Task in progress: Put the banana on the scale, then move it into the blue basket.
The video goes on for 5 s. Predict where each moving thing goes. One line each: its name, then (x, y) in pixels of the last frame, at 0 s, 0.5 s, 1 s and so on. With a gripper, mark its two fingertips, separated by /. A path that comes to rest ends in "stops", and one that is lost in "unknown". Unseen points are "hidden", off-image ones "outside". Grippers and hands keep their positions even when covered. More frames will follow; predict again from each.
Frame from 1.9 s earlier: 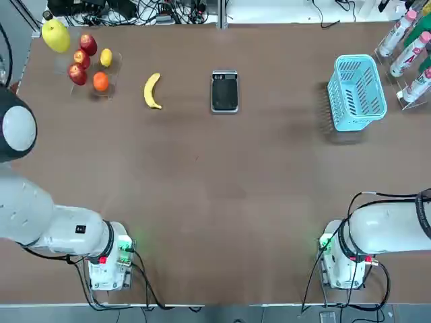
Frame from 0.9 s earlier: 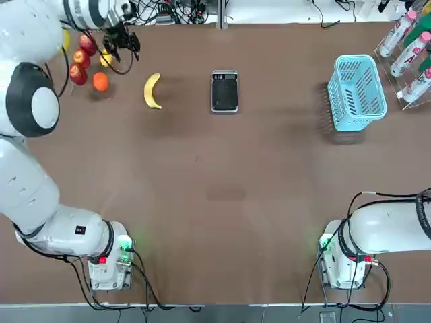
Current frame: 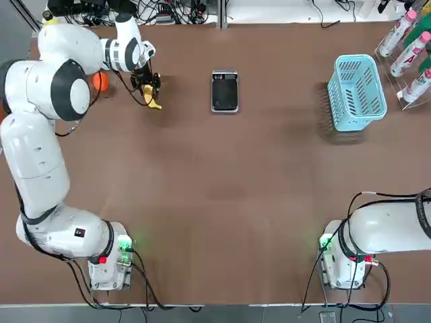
yellow banana: (151, 91) (152, 92) (153, 69) (192, 57) (215, 75) (228, 86) stops
left gripper: (141, 94)/(158, 92) (144, 93)/(154, 92) (145, 70)/(154, 68) (184, 58)/(193, 55) (207, 78)/(217, 73) (220, 90)/(232, 85) (217, 92)/(235, 85) (209, 76)/(226, 68) (155, 39)/(174, 34) outside outside

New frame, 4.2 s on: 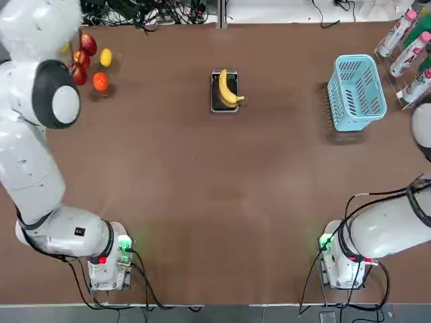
yellow banana: (228, 90) (228, 90) (228, 90) (228, 90) (228, 89) (232, 82) (263, 55) (336, 42) (365, 68) (365, 79) (359, 84)
right gripper: outside outside (213, 75)/(232, 75) (215, 86)/(233, 86) (217, 89)/(231, 89) (223, 81)/(233, 81) (254, 51)/(264, 51) (325, 37)/(334, 36) (354, 63)/(363, 61) (356, 74)/(365, 72) (356, 58)/(369, 56)

